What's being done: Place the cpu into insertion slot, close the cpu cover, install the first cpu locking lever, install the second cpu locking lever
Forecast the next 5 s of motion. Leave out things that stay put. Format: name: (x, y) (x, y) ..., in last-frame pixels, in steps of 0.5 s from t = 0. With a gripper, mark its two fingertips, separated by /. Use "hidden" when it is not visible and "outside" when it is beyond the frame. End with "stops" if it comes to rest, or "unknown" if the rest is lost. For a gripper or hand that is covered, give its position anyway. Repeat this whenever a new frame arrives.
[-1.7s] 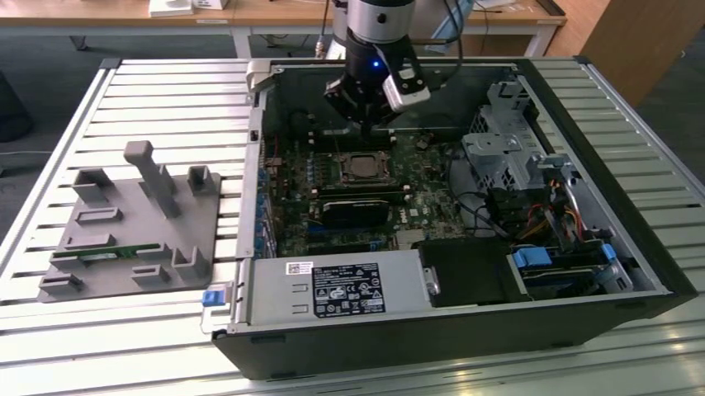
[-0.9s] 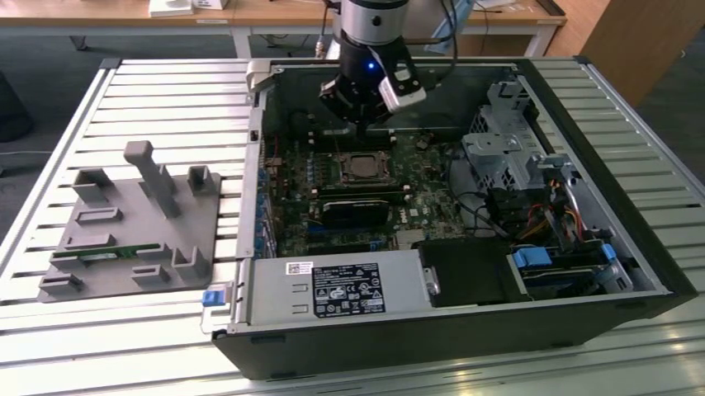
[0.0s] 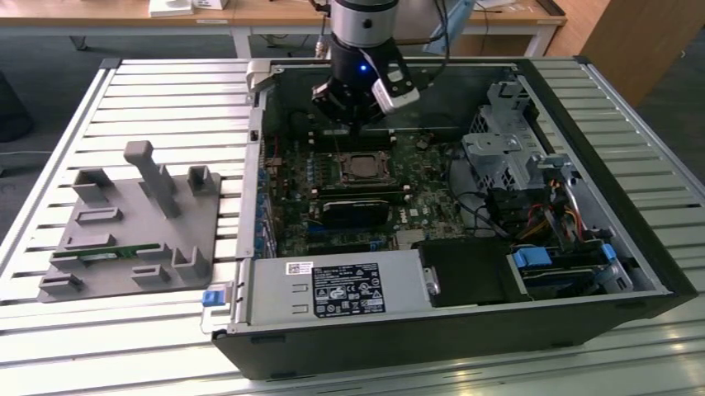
first metal CPU locking lever: (336, 145) (336, 145) (336, 145) (336, 145) (336, 145) (336, 145) (336, 145) (340, 144) (346, 143) (353, 144) (358, 145)
gripper: (350, 147)/(350, 147) (342, 148)/(341, 148) (334, 148)/(333, 148) (326, 148)/(326, 148) (324, 145)/(323, 145) (323, 142)/(323, 142) (326, 140)/(325, 140) (333, 139)/(333, 139) (345, 139)/(344, 139) stops

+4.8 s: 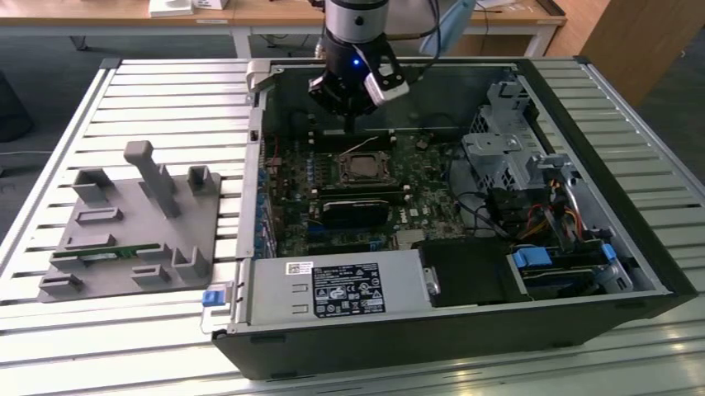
gripper: (348, 137)/(347, 137) (348, 137)/(348, 137) (350, 140)/(349, 140) (350, 142)/(350, 142) (355, 144)/(354, 144) (358, 144)/(357, 144) (360, 145)/(360, 145) (362, 146)/(362, 146) (363, 147)/(363, 147) stops

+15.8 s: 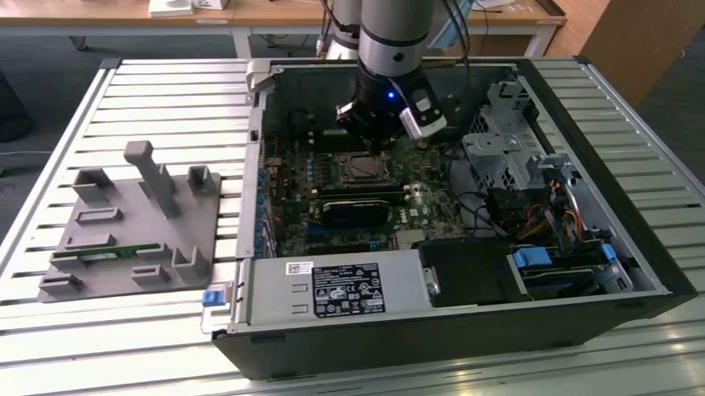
gripper: (373, 158)/(373, 158) (374, 162)/(374, 162) (376, 170)/(375, 170) (376, 174)/(376, 174) (371, 175)/(371, 175) (367, 176)/(367, 176) (366, 173)/(366, 173) (366, 175)/(366, 176) (363, 177)/(363, 177) (358, 179)/(358, 179) (355, 182)/(354, 182)

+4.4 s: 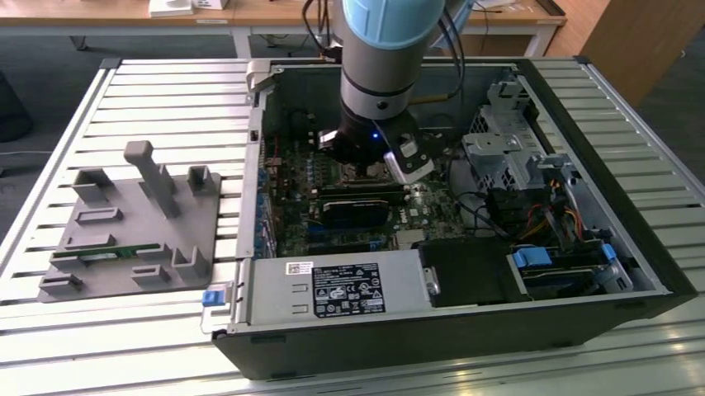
gripper: (360, 179)/(359, 179) (355, 181)/(355, 181) (354, 184)/(354, 184) (352, 186)/(351, 186) (351, 188)/(350, 188) (350, 188)/(349, 188) (347, 188)/(347, 188) stops

